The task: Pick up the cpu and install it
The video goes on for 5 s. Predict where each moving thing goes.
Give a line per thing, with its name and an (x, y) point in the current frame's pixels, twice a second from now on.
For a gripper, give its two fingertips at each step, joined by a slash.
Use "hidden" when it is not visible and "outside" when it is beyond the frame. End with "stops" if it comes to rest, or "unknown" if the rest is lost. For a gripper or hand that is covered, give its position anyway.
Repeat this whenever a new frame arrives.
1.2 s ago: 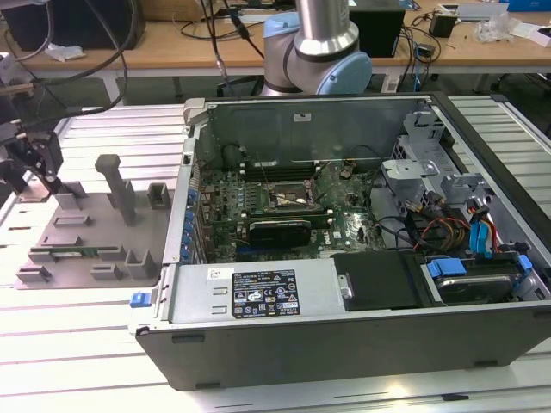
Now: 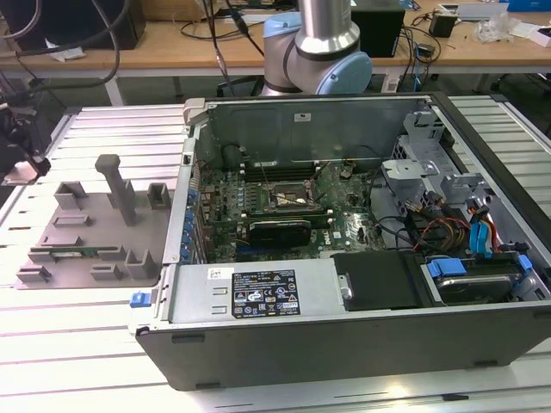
square silver CPU chip: (22, 174) (15, 160) (9, 146) (3, 133) (0, 125) (2, 121) (11, 121) (22, 121) (43, 120) (64, 119) (82, 119)
gripper: (43, 172)/(12, 172) (30, 151)/outside (24, 142)/outside (19, 134)/outside (11, 121)/outside (10, 118)/outside (27, 118)/outside (44, 117)/(9, 118) (61, 117)/(26, 118) (84, 117)/(48, 117) (101, 116)/(66, 117)

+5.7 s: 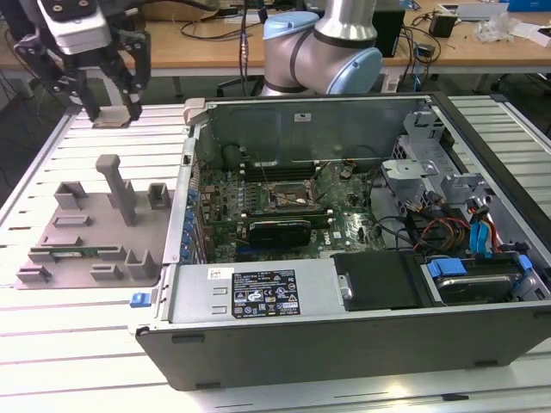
square silver CPU chip: (112, 117) (136, 116) (157, 115) (176, 114) (195, 114) (215, 113) (233, 112) (247, 111) (257, 111) (265, 113) (270, 119)
gripper: (134, 116)/(98, 116) (157, 116)/(122, 116) (177, 115)/(142, 116) (192, 115)/(157, 116) (217, 115)/(182, 115) (235, 114)/(200, 115) (253, 114)/(218, 115) (266, 114)/(232, 114) (278, 114)/(244, 114) (283, 114)/(249, 114) (288, 120)/(255, 120)

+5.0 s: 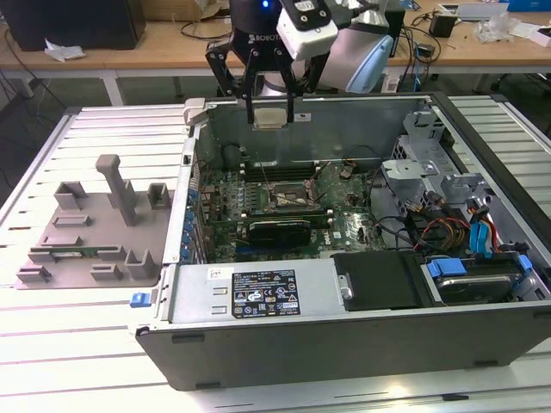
square silver CPU chip: (270, 119) (272, 125) (275, 132) (278, 141) (281, 148) (285, 154) (289, 160) (293, 166) (294, 170) (294, 173) (293, 175)
gripper: (288, 120)/(255, 120) (292, 127)/(259, 128) (293, 134)/(261, 135) (295, 143)/(264, 144) (297, 150)/(266, 150) (301, 155)/(270, 155) (305, 162)/(276, 162) (308, 168)/(279, 168) (310, 171)/(282, 171) (310, 174)/(282, 174) (308, 177)/(281, 178)

